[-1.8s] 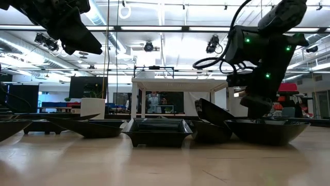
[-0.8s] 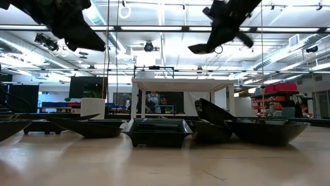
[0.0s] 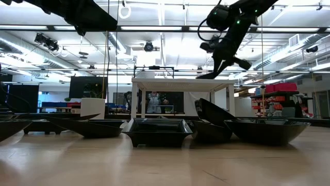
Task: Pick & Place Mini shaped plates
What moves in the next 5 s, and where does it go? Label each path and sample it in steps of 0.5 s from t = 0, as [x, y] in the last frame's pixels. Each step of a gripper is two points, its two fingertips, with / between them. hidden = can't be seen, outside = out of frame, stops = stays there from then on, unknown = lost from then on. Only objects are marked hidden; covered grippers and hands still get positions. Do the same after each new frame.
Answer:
small black teardrop dish: [206, 77] [199, 79] stops
black square footed dish: [45, 126] [45, 126] [45, 126] [45, 126] [45, 126] [45, 126] [44, 118] [43, 108] [122, 27] [160, 54] [160, 75]
robot's left gripper: [117, 27]/[117, 23] [117, 28]/[117, 24] [117, 30]/[117, 26] [131, 21]/[132, 18] [91, 58]/[89, 56] [49, 105]/[29, 107] [52, 125]/[45, 127] [48, 91]/[48, 91] [129, 20]/[129, 20] [166, 49]/[166, 49] [164, 70]/[164, 70]
robot's right gripper: [215, 77]/[214, 76] [209, 73]/[206, 71] [202, 58]/[200, 52] [205, 31]/[199, 36] [197, 28]/[196, 30] [197, 23]/[196, 25] [197, 23]/[196, 25] [197, 23]/[196, 25] [230, 30]/[227, 31] [223, 35]/[222, 36] [222, 32]/[220, 34]

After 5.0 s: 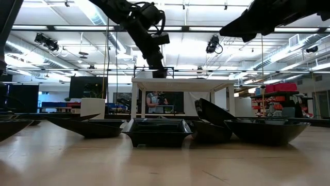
black oval dish: [216, 114] [216, 114] [216, 114] [216, 114] [216, 114] [216, 114] [216, 114] [216, 114] [216, 114] [216, 113] [229, 95]
robot's left gripper: [164, 70]/[164, 70] [163, 72]/[163, 72] [162, 73]/[162, 73] [162, 72]/[163, 73] [150, 58]/[151, 59] [135, 82]/[136, 80] [148, 73]/[150, 71] [153, 70]/[155, 67] stops
robot's right gripper: [222, 32]/[220, 34] [222, 33]/[220, 34] [222, 33]/[220, 34] [222, 33]/[220, 34] [220, 32]/[219, 34] [225, 60]/[221, 63] [267, 86]/[254, 91] [279, 90]/[266, 90] [276, 102]/[264, 102] [267, 126]/[257, 123] [271, 111]/[270, 111]

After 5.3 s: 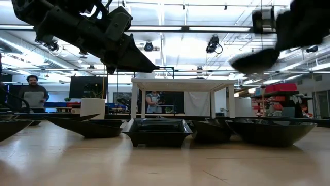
black oval dish: [255, 62] [232, 67] [210, 73] [196, 77] stops
robot's right gripper: [273, 52]/[272, 52] [209, 49]/[209, 49] [195, 68]/[195, 68] [199, 73]/[198, 71] [207, 60]/[207, 57] [197, 64]/[197, 64] [202, 77]/[202, 77] [212, 71]/[212, 71] [207, 78]/[207, 78] [198, 77]/[199, 77] [196, 68]/[196, 68]

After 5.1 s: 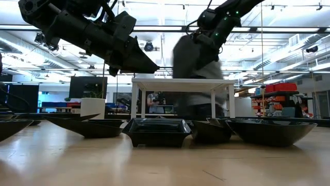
black oval dish: [195, 78] [196, 78] [200, 78] [203, 78] [203, 78] [216, 79] [212, 80] [207, 80] stops
robot's right gripper: [197, 70]/[197, 70] [206, 79]/[206, 79] [201, 76]/[202, 76] [208, 77]/[208, 77] [206, 76]/[206, 76] [211, 71]/[211, 71] [209, 79]/[209, 79] [193, 78]/[194, 78] [199, 84]/[199, 84] [191, 68]/[191, 68] [190, 36]/[190, 36]

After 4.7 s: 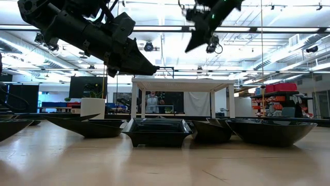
robot's left gripper: [154, 73]/[156, 70] [152, 75]/[154, 72] [153, 75]/[156, 72] [155, 74]/[158, 70] [155, 65]/[156, 64] [162, 75]/[167, 72] [119, 120]/[130, 116] [66, 99]/[70, 100] [62, 113]/[63, 113] [84, 116]/[86, 116] [82, 114]/[83, 114]
robot's right gripper: [185, 51]/[185, 51] [210, 32]/[210, 32] [222, 22]/[221, 22] [218, 20]/[218, 21] [218, 21]/[218, 21] [220, 33]/[219, 33] [221, 38]/[220, 38] stops

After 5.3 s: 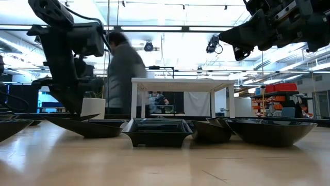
shallow black curved dish: [80, 119] [80, 119] [79, 119] [78, 119] [78, 119] [78, 119] [77, 119] [78, 119] [81, 118] [99, 102] [136, 65]
robot's left gripper: [74, 113]/[80, 113] [70, 116]/[77, 117] [77, 121]/[80, 121] [69, 120]/[73, 120] [65, 105]/[73, 105] [69, 113]/[76, 113] [72, 116]/[75, 117] [72, 118]/[75, 118] [78, 125]/[80, 125] [89, 112]/[90, 112] [135, 65]/[135, 65]
robot's right gripper: [220, 38]/[220, 38] [220, 38]/[220, 38] [221, 39]/[220, 39] [221, 39]/[220, 39] [220, 38]/[220, 38] [221, 39]/[220, 39] [221, 40]/[221, 40] [221, 39]/[221, 40] [221, 39]/[221, 40] [221, 39]/[221, 40] [209, 28]/[208, 30]

